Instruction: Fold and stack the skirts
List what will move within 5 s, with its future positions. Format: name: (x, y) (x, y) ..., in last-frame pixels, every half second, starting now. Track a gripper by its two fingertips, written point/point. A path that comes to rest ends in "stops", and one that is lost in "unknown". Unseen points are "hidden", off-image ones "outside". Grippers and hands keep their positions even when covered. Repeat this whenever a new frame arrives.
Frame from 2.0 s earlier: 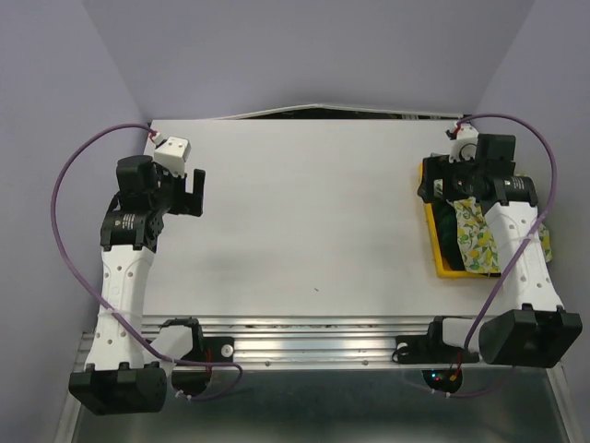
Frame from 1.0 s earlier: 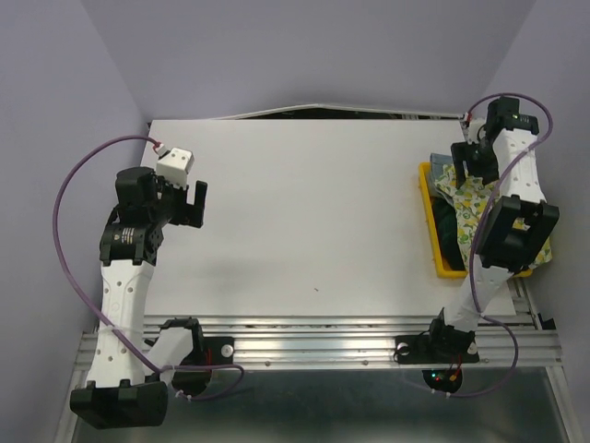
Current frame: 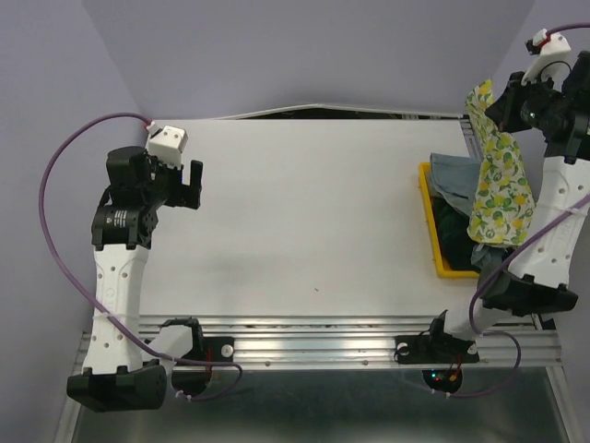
lemon-print skirt: (500, 175) (394, 146) (274, 155) (283, 215) (285, 215) (285, 215) (288, 212) (299, 193) (301, 221) (284, 233) (281, 219)
robot's left gripper: (166, 177)/(201, 186) (158, 168)/(194, 172) (146, 169)/(183, 172) (165, 208)/(194, 223) (189, 250)/(199, 278) (215, 245)/(218, 269) (227, 251)/(227, 251) (212, 179)/(212, 179) (179, 187)/(179, 187) (196, 183)/(196, 183) (185, 157)/(208, 162)
robot's right gripper: (486, 108)/(486, 108) (401, 62)/(401, 62) (331, 93)/(331, 93) (347, 210)/(347, 210) (352, 206)/(352, 206) (353, 208)/(353, 208) (354, 204)/(354, 204) (365, 167)/(365, 167) (394, 162)/(394, 162) (365, 180)/(365, 180) (345, 156)/(370, 148)

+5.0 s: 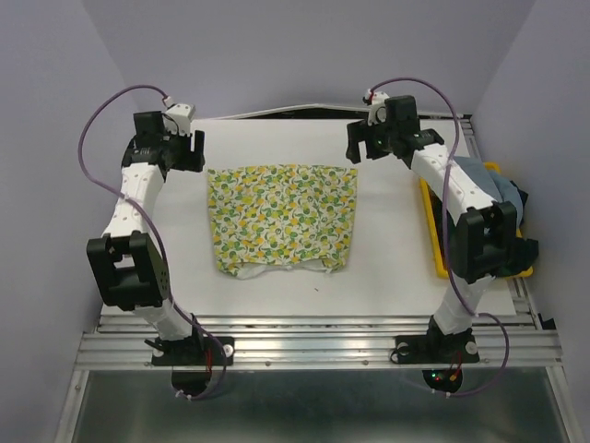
robot's left gripper: (182, 157)/(205, 162) (205, 251)/(214, 263) (218, 259)/(224, 276) (227, 252)/(233, 268) (223, 251)/(230, 269) (221, 253)/(228, 269) (224, 243)/(235, 262) (221, 253)/(226, 275) (222, 258)/(224, 280) (225, 255)/(230, 275) (226, 254)/(232, 274)
robot's right gripper: (346, 156)/(370, 148) (356, 247)/(364, 237) (350, 268)/(359, 253) (344, 273)/(354, 257) (338, 269)/(348, 253) (346, 254)/(349, 250) (351, 242)/(351, 242) (347, 262)/(355, 246) (344, 266)/(349, 249) (338, 266)/(343, 252) (333, 258)/(341, 245)

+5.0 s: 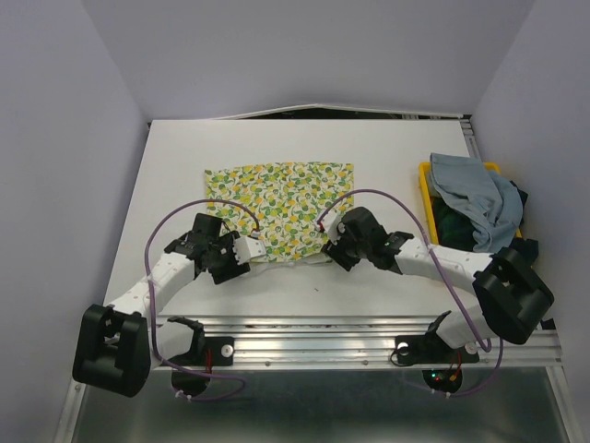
lemon-print skirt: (280, 215) (280, 215) (281, 201) (282, 199) (283, 208) (284, 214) (285, 212) (285, 210) (285, 210) (286, 210) (282, 189)
robot's left gripper: (227, 254)/(232, 274) (228, 258)/(232, 270) (220, 230)/(220, 230) (200, 197)/(200, 197) (218, 236)/(218, 236) (223, 214)/(227, 222) (211, 212)/(218, 223) (208, 224)/(216, 239) (214, 221)/(220, 237) (221, 216)/(226, 231) (230, 222)/(230, 222)
robot's right gripper: (333, 259)/(341, 245) (333, 249)/(338, 241) (343, 223)/(343, 223) (340, 184)/(340, 184) (347, 226)/(347, 226) (337, 205)/(341, 189) (350, 194)/(360, 174) (349, 221)/(356, 204) (341, 221)/(345, 205) (336, 218)/(337, 212) (336, 214)/(336, 214)

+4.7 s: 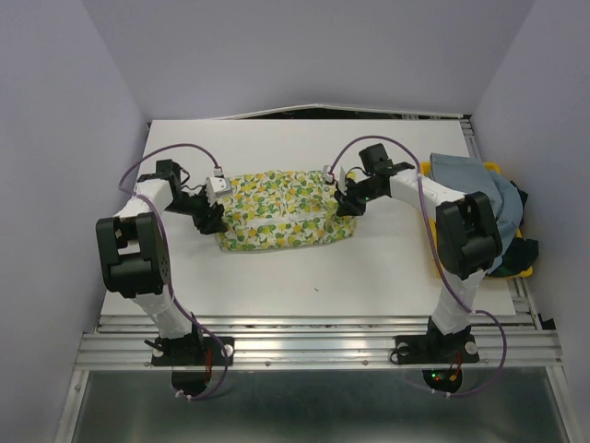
lemon-print skirt: (286, 210) (281, 179) (271, 167) (268, 162) (270, 160) (272, 186) (280, 209) (278, 218) (275, 227) (275, 238) (276, 249)
robot's left gripper: (224, 216)/(228, 229) (224, 210)/(224, 210) (241, 138)/(241, 138) (191, 115)/(191, 115) (240, 138)/(240, 138) (180, 139)/(180, 139) (186, 213)/(186, 213) (196, 208)/(196, 208) (216, 188)/(216, 188) (199, 159)/(215, 165) (197, 194)/(211, 200)
robot's right gripper: (336, 214)/(336, 214) (338, 198)/(338, 198) (306, 119)/(306, 119) (353, 96)/(353, 96) (317, 130)/(317, 130) (358, 121)/(358, 121) (377, 180)/(377, 180) (356, 193)/(356, 193) (337, 186)/(337, 186) (350, 184)/(350, 184) (352, 253)/(352, 253)

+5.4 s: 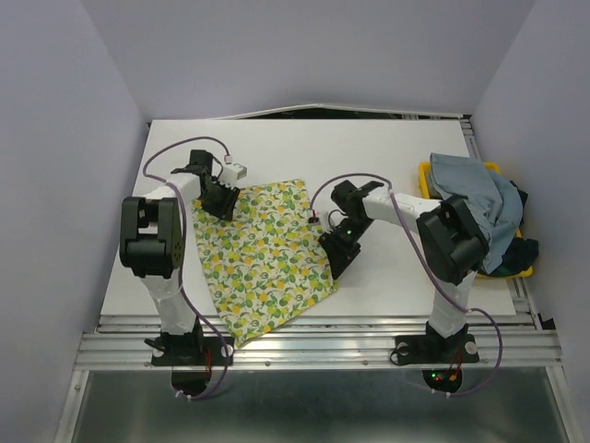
lemon-print skirt: (263, 258) (297, 263) (301, 265) (300, 266) (298, 268) (297, 261) (298, 224) (300, 222) (307, 248) (309, 250) (309, 253)
robot's left gripper: (225, 215)/(233, 220) (272, 211)/(279, 219) (259, 163)/(269, 175) (246, 172)/(255, 182) (249, 184)/(255, 194) (249, 189)/(249, 189) (246, 150)/(246, 150) (237, 167)/(237, 167) (252, 264)/(252, 264) (256, 240)/(256, 240) (255, 270)/(255, 285)
robot's right gripper: (333, 279)/(337, 275) (356, 185)/(368, 176) (349, 200)/(356, 193) (348, 208)/(350, 204) (348, 206)/(348, 206) (349, 204)/(349, 204) (352, 158)/(352, 158) (360, 163)/(360, 163) (362, 243)/(362, 243) (359, 208)/(359, 208) (365, 249)/(367, 229)

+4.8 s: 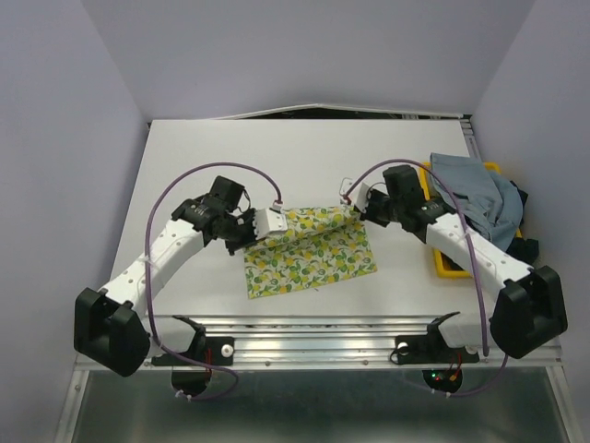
lemon-print skirt: (310, 252) (309, 255) (307, 256) (302, 242) (299, 232) stops
robot's left gripper: (252, 245)/(252, 245) (256, 267)/(255, 285) (260, 256)/(261, 259) (271, 219)/(272, 219) (226, 156)/(235, 157) (244, 211)/(244, 211) (253, 217)/(253, 217) (255, 219)/(255, 219) (255, 219)/(255, 219) (255, 218)/(255, 218) (251, 219)/(252, 218)
robot's right gripper: (364, 210)/(364, 210) (365, 244)/(368, 222) (342, 235)/(345, 225) (348, 259)/(351, 251) (304, 234)/(312, 226) (274, 200)/(283, 196) (262, 216)/(272, 211) (270, 215)/(270, 215) (263, 205)/(263, 205) (257, 213)/(257, 213) (255, 217)/(255, 217)

